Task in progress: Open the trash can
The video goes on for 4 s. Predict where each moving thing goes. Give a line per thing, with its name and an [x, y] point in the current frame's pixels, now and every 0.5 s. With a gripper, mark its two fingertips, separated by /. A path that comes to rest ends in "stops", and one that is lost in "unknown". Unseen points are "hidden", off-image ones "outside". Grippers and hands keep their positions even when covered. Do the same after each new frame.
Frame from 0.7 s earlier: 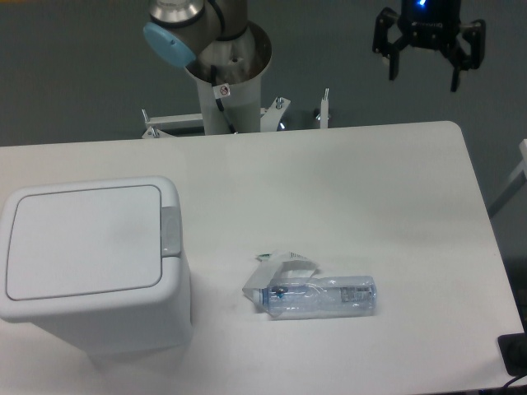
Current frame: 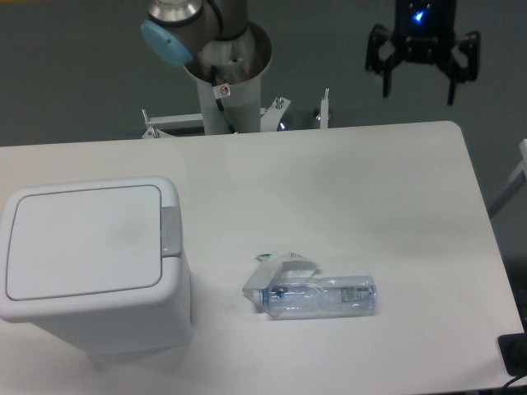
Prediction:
white trash can lid: [84, 242] [84, 242] [84, 242] [84, 242] [84, 242] [84, 242] [52, 230] [9, 220] [7, 226]
gripper: [448, 100]/[388, 94] [408, 154]/[345, 156] [294, 218]/[231, 217] [243, 238]/[181, 233] [238, 239]/[176, 234] [237, 241]/[176, 236] [237, 242]/[176, 237] [236, 241]/[175, 236] [335, 221]/[270, 226]

